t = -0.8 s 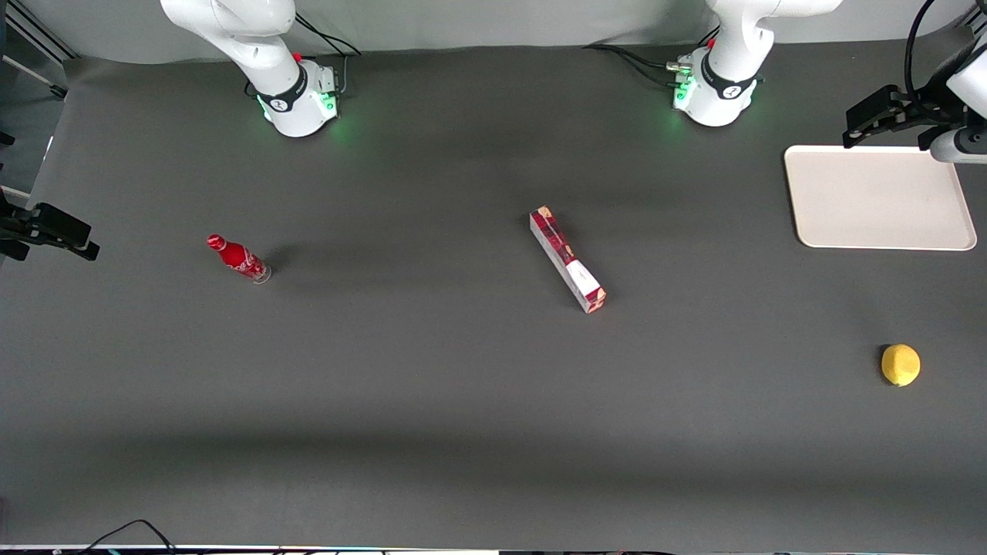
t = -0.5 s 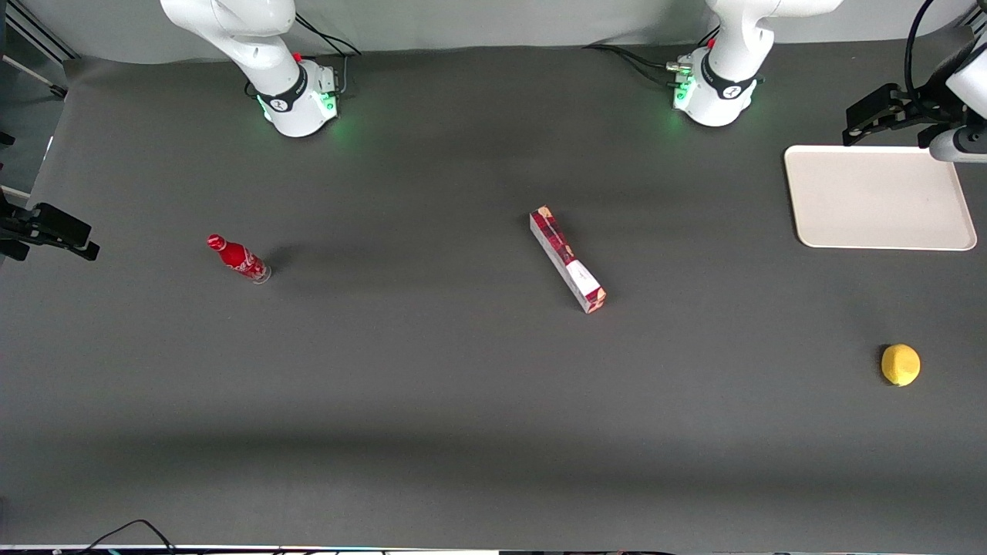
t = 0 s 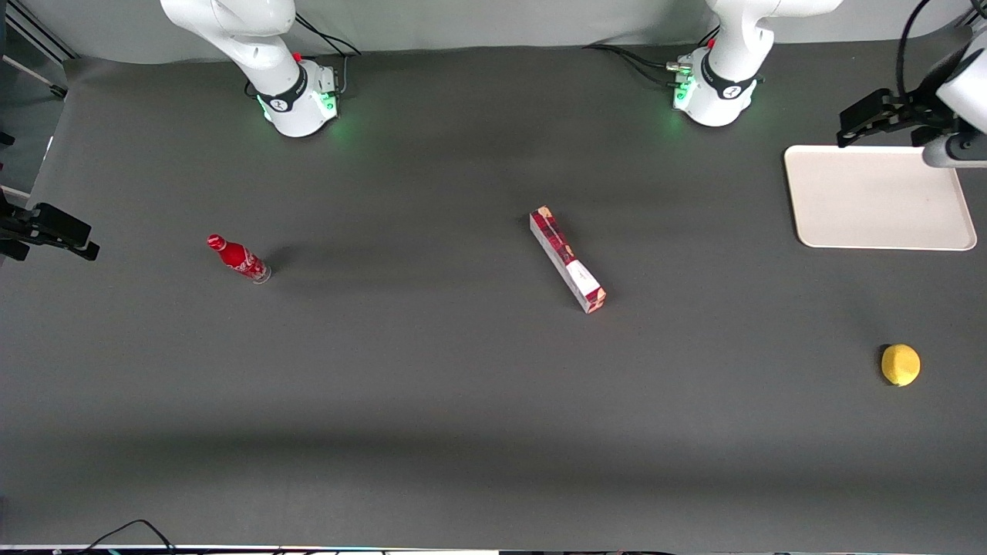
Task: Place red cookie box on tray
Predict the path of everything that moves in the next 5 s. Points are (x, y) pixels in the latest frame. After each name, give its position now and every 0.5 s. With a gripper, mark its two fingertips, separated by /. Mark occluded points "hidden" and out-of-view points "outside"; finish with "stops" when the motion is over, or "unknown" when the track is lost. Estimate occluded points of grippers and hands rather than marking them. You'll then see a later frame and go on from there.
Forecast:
red cookie box: (566, 261) (566, 261) (566, 261) (566, 261) (566, 260) (567, 259) (572, 259) (626, 243) (744, 199) hidden hidden
gripper: (839, 142)/(908, 140) (716, 150)/(778, 131) (606, 252)/(650, 224) (573, 289)/(608, 262) (558, 270)/(590, 247) (558, 267)/(576, 252) (564, 264)/(569, 259) (602, 263)/(609, 258) (718, 209)/(728, 203) (916, 148)/(930, 145) outside

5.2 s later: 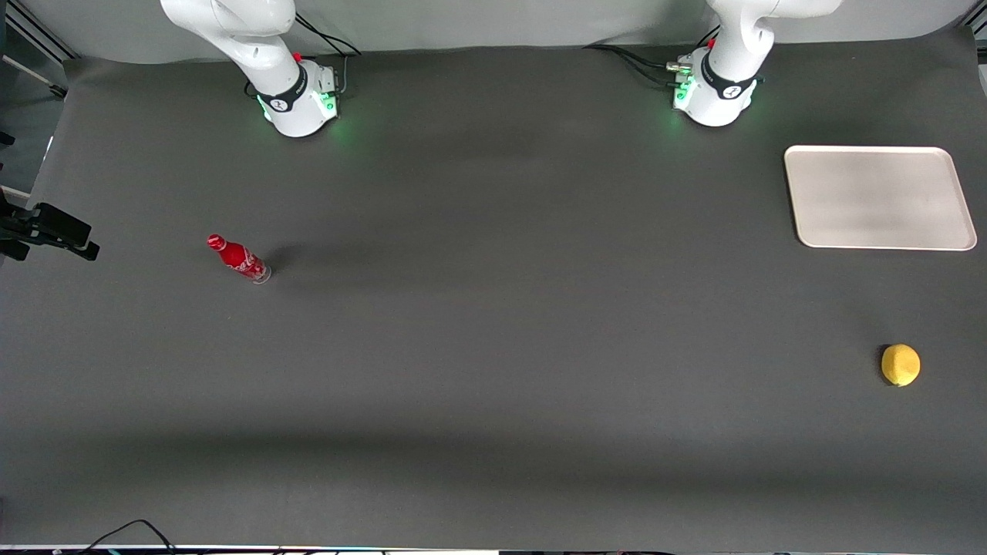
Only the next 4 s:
red cookie box: hidden (984, 177) (967, 191) (964, 190) stops
gripper: outside outside (953, 188)/(962, 189) (953, 184)/(971, 186) (961, 188)/outside outside outside (922, 141)/outside (819, 167)/(882, 169)

